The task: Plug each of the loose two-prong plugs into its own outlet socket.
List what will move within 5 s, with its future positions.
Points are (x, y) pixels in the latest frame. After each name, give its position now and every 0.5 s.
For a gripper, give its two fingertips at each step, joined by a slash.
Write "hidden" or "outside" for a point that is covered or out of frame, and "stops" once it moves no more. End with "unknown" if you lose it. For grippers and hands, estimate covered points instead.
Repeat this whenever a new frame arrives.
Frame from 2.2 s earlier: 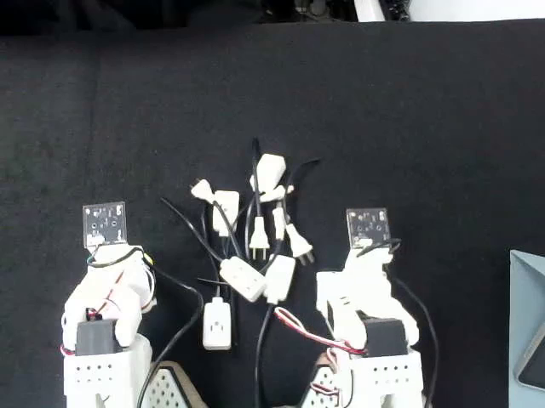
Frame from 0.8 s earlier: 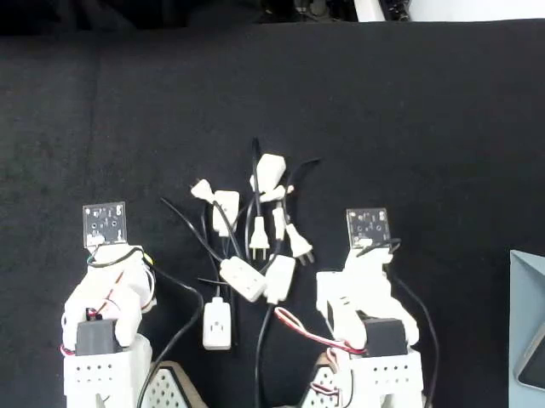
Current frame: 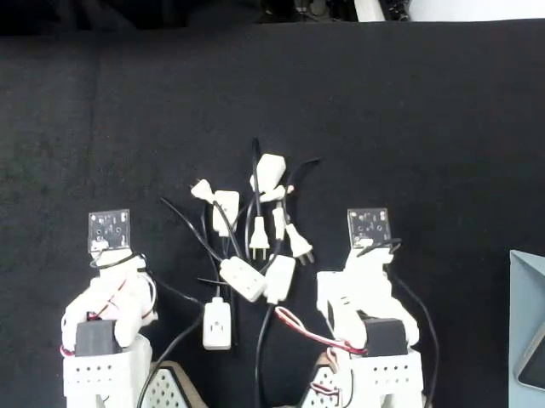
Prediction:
white two-prong plug with black cord: (300, 244) (300, 244) (300, 244) (300, 244) (306, 248) (315, 256) (325, 263) (344, 260) (356, 258) hidden hidden
left gripper: (136, 279)/(131, 279) (118, 269)/(113, 269) stops
right gripper: (355, 270)/(361, 270) (338, 263)/(346, 260) (316, 254)/(330, 248) (293, 246)/(315, 237) (292, 246)/(313, 237) (304, 252)/(322, 245) (317, 258)/(330, 252) (337, 255)/(351, 251) (349, 254)/(363, 252) (350, 256)/(364, 254) (351, 257)/(364, 256)

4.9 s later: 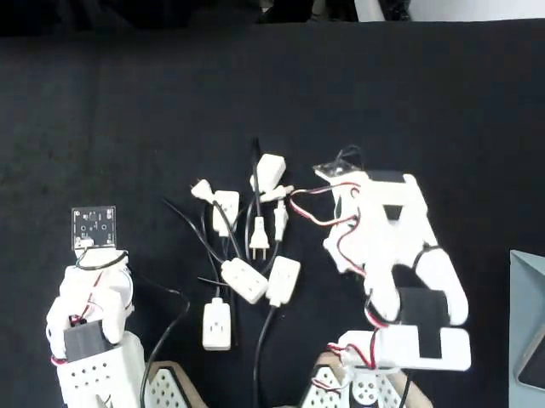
white two-prong plug with black cord: hidden (357, 263) (354, 265) (356, 269) (366, 264) (340, 257) (295, 217) (261, 237) (242, 258) hidden hidden
left gripper: (117, 272)/(112, 272) (117, 272)/(112, 272) (117, 272)/(112, 272) (117, 272)/(112, 272) (117, 272)/(112, 272) (119, 255)/(114, 255) (124, 212)/(119, 212) (143, 184)/(138, 184) (200, 199)/(196, 197) (239, 228)/(235, 225) (225, 233)/(221, 230)
right gripper: (351, 258)/(364, 256) (349, 257)/(364, 257) (346, 257)/(366, 258) (345, 257)/(369, 258) (357, 256)/(374, 258) (331, 259)/(347, 254) (288, 223)/(301, 214) (252, 241)/(267, 229) (235, 263)/(248, 249) (234, 271)/(246, 257) (249, 259)/(262, 247)

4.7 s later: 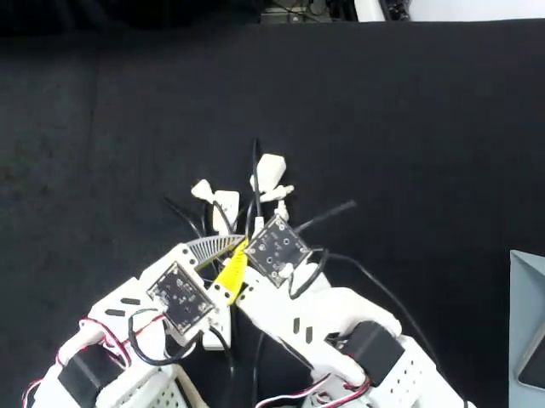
white two-prong plug with black cord: hidden hidden (298, 234) (331, 228) (340, 227) (346, 226) (346, 226) (346, 226) (346, 226) (340, 227) (336, 228)
white outlet socket with black cord: hidden hidden (244, 280) (245, 280) (247, 280) (250, 274) (205, 290) (160, 293) (152, 294) stops
white two-prong plug with black cord: (202, 190) (202, 190) (202, 190) (202, 190) hidden hidden hidden hidden (171, 196) stops
white outlet socket with black cord: (217, 325) (217, 325) (217, 325) (217, 325) (217, 325) (217, 325) (209, 329) stops
left gripper: (248, 240)/(244, 236) (209, 228)/(205, 225) (185, 226)/(178, 224) (221, 255)/(202, 252) (251, 259)/(221, 256) (271, 258)/(235, 255) (223, 268)/(186, 271) (174, 256)/(163, 254) (173, 207)/(164, 205) (171, 225)/(163, 223) (172, 253)/(158, 252)
right gripper: (235, 271)/(247, 257) (259, 251)/(272, 240) (285, 233)/(301, 225) (318, 225)/(335, 220) (328, 222)/(344, 219) (334, 221)/(350, 218) (334, 221)/(350, 218) (334, 221)/(350, 218) (334, 221)/(350, 218) (328, 223)/(344, 220) (324, 224)/(341, 220)

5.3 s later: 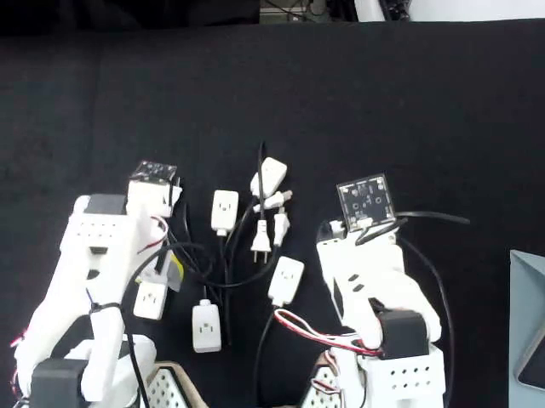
white outlet socket with black cord: (152, 294) (152, 294) (144, 261) (151, 255) (159, 250) (166, 244) (149, 238) (131, 232) (128, 231) (128, 231) (138, 230)
left gripper: (176, 280)/(152, 279) (166, 288)/(141, 285) (158, 257)/(133, 253) (165, 252)/(140, 248) (172, 248)/(148, 243) (179, 244)/(155, 238) (159, 230)/(134, 224) (140, 216)/(113, 211) (138, 227)/(114, 215) (141, 240)/(119, 221) (150, 242)/(127, 224)

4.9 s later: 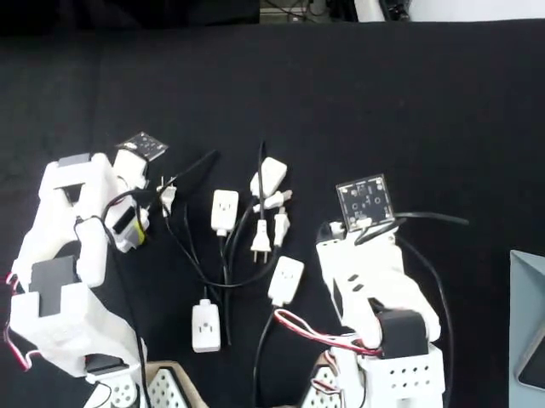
white two-prong plug with black cord: (336, 228) (336, 228) (336, 228) (336, 228) (336, 228) (336, 228) (304, 220) (229, 221) hidden hidden hidden
white outlet socket with black cord: (130, 229) (170, 233) (178, 238) (181, 241) (175, 238) (171, 235) (171, 235) (171, 235) (171, 235) hidden hidden
white two-prong plug with black cord: (167, 196) hidden (194, 196) (194, 196) (193, 195) (192, 195) (192, 195) hidden hidden (192, 195) (192, 195)
left gripper: (141, 241)/(119, 223) (182, 246)/(160, 227) (191, 246)/(168, 229) (188, 254)/(164, 237) (175, 258)/(154, 241) (160, 240)/(142, 227) (121, 234)/(110, 228) (93, 231)/(87, 229) stops
right gripper: (324, 224)/(341, 220) (324, 224)/(341, 220) (324, 224)/(341, 220) (324, 224)/(341, 220) (324, 224)/(341, 220) (324, 224)/(341, 220) (291, 218)/(306, 212) (217, 224)/(229, 214) (160, 234)/(171, 221) (155, 237)/(166, 225) (160, 241)/(171, 228)

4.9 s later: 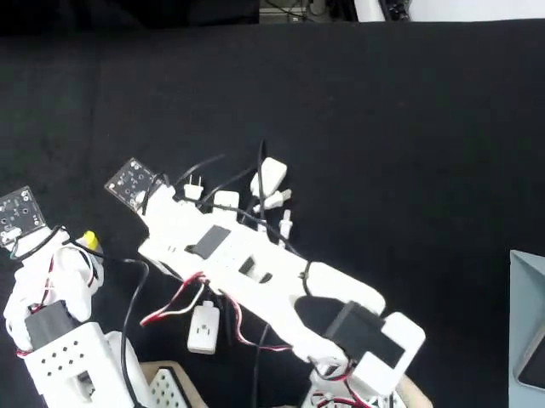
left gripper: (90, 232)/(85, 232) (90, 232)/(85, 232) (90, 232)/(85, 232) (90, 232)/(85, 232) (90, 232)/(85, 232) (90, 232)/(85, 232) (91, 231)/(86, 231) (92, 232)/(87, 232) (114, 239)/(104, 235) (150, 248)/(131, 239) (186, 258)/(158, 242)
right gripper: (160, 241)/(170, 229) (162, 238)/(172, 225) (163, 234)/(174, 221) (162, 237)/(172, 224) (165, 242)/(175, 229) (165, 250)/(174, 237) (165, 253)/(174, 240) (161, 244)/(172, 225) (194, 228)/(210, 209) (254, 211)/(277, 198) (313, 194)/(344, 187)

